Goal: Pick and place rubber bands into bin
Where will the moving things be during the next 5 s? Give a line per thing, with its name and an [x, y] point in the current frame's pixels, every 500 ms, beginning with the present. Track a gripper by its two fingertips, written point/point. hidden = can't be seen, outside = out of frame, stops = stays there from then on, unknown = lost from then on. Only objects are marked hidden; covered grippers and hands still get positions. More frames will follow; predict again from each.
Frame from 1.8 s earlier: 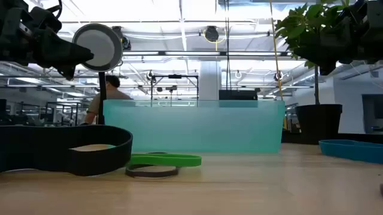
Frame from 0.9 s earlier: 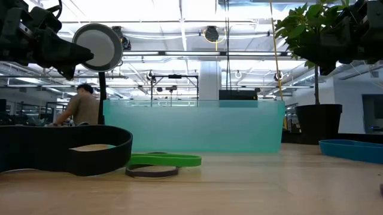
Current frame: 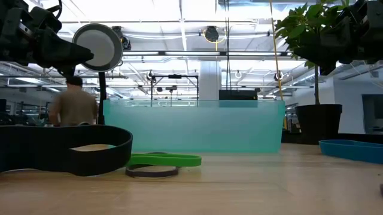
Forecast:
black rubber band: [301, 138] [301, 138] [301, 138] [301, 138] [301, 138] [301, 138] [301, 138] [301, 138] [301, 138] [293, 134] [268, 90]
robot's right gripper: [299, 50]/[294, 57] [299, 49]/[294, 57] [299, 49]/[294, 56] [299, 53]/[294, 58] [292, 62]/[290, 65] [275, 72]/[275, 73] [287, 109]/[290, 108] [296, 131]/[300, 129] [303, 139]/[304, 138] [294, 133]/[294, 133] [249, 67]/[249, 67]

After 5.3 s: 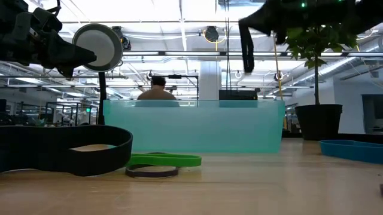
black rubber band: [247, 47] [222, 30] [210, 70] [199, 115] [206, 131] [211, 141] stops
robot's left gripper: [97, 59]/[95, 56] [97, 59]/[95, 56] [97, 59]/[95, 56] [97, 59]/[95, 56] [97, 59]/[95, 56] [97, 59]/[95, 56] [97, 53]/[94, 49] [97, 62]/[95, 58] [100, 65]/[95, 52] [101, 51]/[93, 34] [114, 46]/[106, 33]
robot's right gripper: [240, 17]/[240, 17] outside [202, 48]/[202, 48] [203, 102]/[203, 102] [205, 115]/[205, 115] [205, 115]/[205, 116] [200, 63]/[201, 69] [218, 48]/[218, 54] [225, 46]/[225, 52] stops

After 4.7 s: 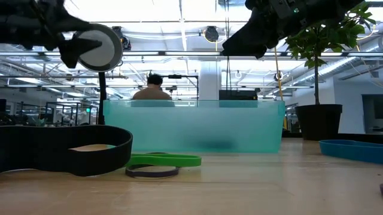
tan rubber band: hidden hidden hidden hidden hidden hidden hidden hidden [146, 45] [177, 89] [186, 118]
robot's left gripper: [104, 46]/[97, 30] [112, 70]/[103, 64] [106, 118]/[94, 121] [113, 140]/[101, 145] [106, 146]/[101, 147] [101, 141]/[100, 141] [97, 101]/[96, 101] [127, 11]/[126, 10] [167, 12]/[166, 12] [186, 70]/[186, 69] [184, 111]/[184, 110]
robot's right gripper: [226, 46]/[225, 52] [226, 46]/[225, 52] [226, 47]/[225, 53] [227, 49]/[226, 54] [227, 49]/[226, 55] [227, 49]/[226, 55] [227, 49]/[226, 54] [226, 47]/[226, 54] [257, 40]/[251, 49] [311, 55]/[302, 65] [350, 73]/[338, 82]

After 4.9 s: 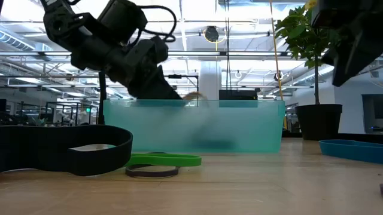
tan rubber band: [186, 116] [188, 122] [188, 128] [187, 134] [187, 138] stops
thin green rubber band: hidden hidden hidden hidden hidden hidden hidden hidden [242, 27] [224, 81] [215, 116]
robot's left gripper: [185, 106]/[185, 105] [184, 110]/[184, 109] [184, 112]/[185, 107] [192, 94]/[192, 81] [192, 53]/[189, 37] [189, 36]/[184, 17] [186, 42]/[183, 20] [187, 23]/[181, 0] outside outside outside
robot's right gripper: [346, 72]/[334, 81] outside/[380, 85] outside/[378, 85] outside/[368, 113] outside/[364, 138] outside [380, 147]/[380, 147] [293, 76]/[293, 76] [242, 16]/[242, 16] [222, 83]/[222, 83] [223, 111]/[222, 111]

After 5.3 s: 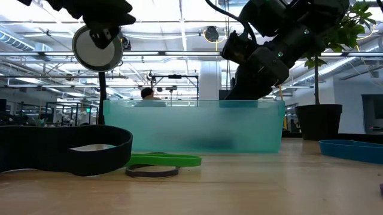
robot's left gripper: [135, 20]/[132, 10] [130, 40]/[122, 21] [95, 81]/[79, 67] [63, 122]/[38, 120] [44, 152]/[15, 156] [44, 150]/[28, 150] [40, 162]/[17, 169] [40, 161]/[22, 167] [42, 162]/[40, 162] [33, 147]/[33, 147] [110, 36]/[110, 35]
robot's right gripper: [222, 110]/[222, 111] [220, 95]/[219, 97] [219, 78]/[217, 81] [220, 82]/[219, 85] [220, 82]/[220, 85] [224, 87]/[223, 90] stops

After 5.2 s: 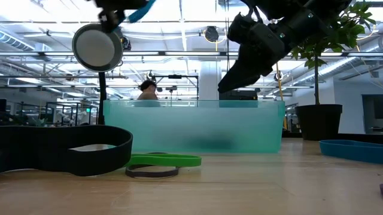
thin blue rubber band: [144, 7] [162, 74] [167, 103] [169, 123] [170, 136] stops
robot's left gripper: [151, 7]/[151, 6] [174, 70]/[174, 70] [177, 96]/[178, 96] [177, 113]/[178, 112] [178, 112]/[180, 111] [182, 74]/[186, 65] [179, 45]/[182, 32] [177, 48]/[180, 36] stops
robot's right gripper: [223, 85]/[222, 88] [226, 69]/[224, 74] [253, 25]/[247, 36] [293, 30]/[281, 44] [322, 33]/[306, 50] [322, 30]/[305, 47] [329, 102]/[310, 104] [335, 141]/[316, 138] [325, 138]/[309, 135] [330, 149]/[322, 147] [323, 144]/[322, 144]

